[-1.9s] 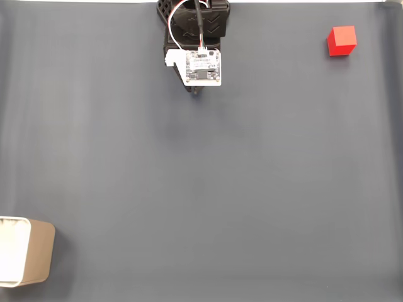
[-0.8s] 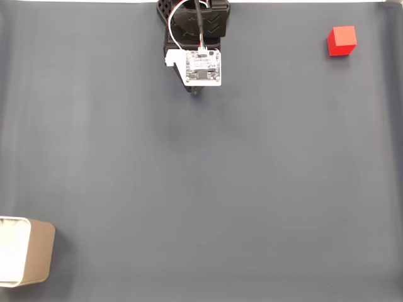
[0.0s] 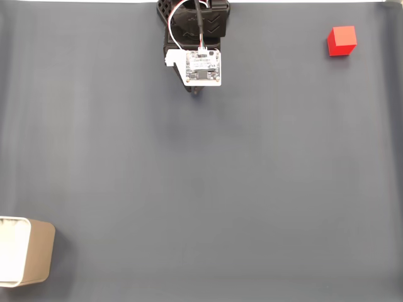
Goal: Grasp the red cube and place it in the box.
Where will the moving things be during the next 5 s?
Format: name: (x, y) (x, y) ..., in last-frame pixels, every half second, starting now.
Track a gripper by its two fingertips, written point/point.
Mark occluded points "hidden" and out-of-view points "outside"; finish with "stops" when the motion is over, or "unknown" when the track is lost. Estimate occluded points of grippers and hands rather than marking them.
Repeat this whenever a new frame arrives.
black robot gripper: (190, 91)/(196, 94) (190, 91)/(196, 94) (190, 91)/(196, 94) (190, 91)/(196, 94) (190, 91)/(196, 94) (190, 91)/(196, 94) (190, 99)/(196, 102) (190, 110)/(196, 112) (189, 117)/(196, 119) (188, 121)/(195, 123) (188, 124)/(195, 126)

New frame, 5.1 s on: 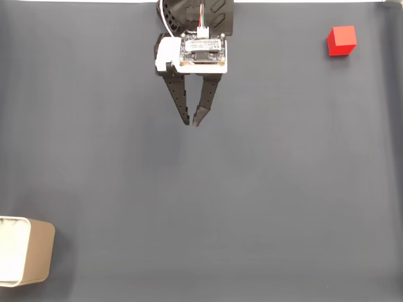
black robot gripper: (188, 124)/(195, 126) (227, 119)/(235, 118) (280, 94)/(288, 88) (323, 51)/(328, 42) (333, 21)/(335, 10) (332, 17)/(333, 1) (332, 22)/(333, 0) (340, 30)/(338, 0) (338, 40)/(335, 3) (340, 47)/(336, 8) (345, 53)/(339, 14)

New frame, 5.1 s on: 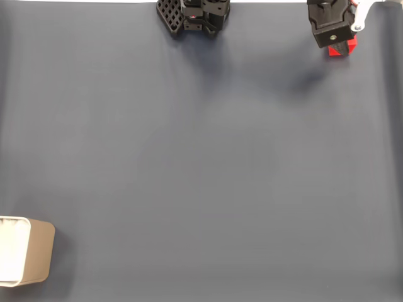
red cube: (342, 41) (342, 41) (342, 41) (342, 41) (342, 41) (342, 41) (341, 40) (345, 36) (358, 65) (329, 116) (258, 167)
black robot gripper: (346, 55)/(339, 15) (348, 55)/(341, 18) (344, 52)/(338, 18) (344, 54)/(337, 21) (343, 55)/(338, 30) (339, 57)/(337, 33) (336, 54)/(336, 32) (339, 50)/(339, 27) (346, 80)/(355, 54) (312, 127)/(335, 103) (238, 173)/(272, 159)

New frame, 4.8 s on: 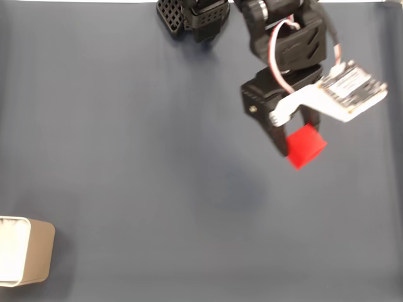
red cube: (305, 146) (188, 198) (94, 231) (23, 235) (1, 240) (0, 238) (0, 241) (2, 243) (7, 246) (12, 249) (13, 250)
black robot gripper: (285, 155)/(314, 131) (167, 201)/(209, 200) (77, 224)/(116, 237) (5, 226)/(44, 248) (0, 231)/(9, 255) (0, 230)/(3, 254) (0, 232)/(4, 257) (0, 233)/(7, 260) (0, 233)/(16, 264) (0, 233)/(25, 268) (0, 233)/(26, 269)

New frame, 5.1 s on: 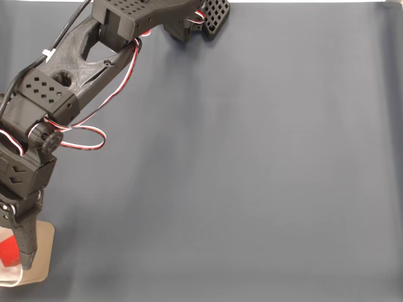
black robot gripper: (0, 233)/(26, 269) (0, 233)/(16, 265) (0, 237)/(5, 251) (6, 241)/(14, 249) (123, 233)/(133, 238) (179, 174)/(189, 176) (187, 143)/(195, 144) (191, 121)/(198, 122) (191, 112)/(198, 114) (191, 103)/(198, 105) (191, 94)/(198, 96)

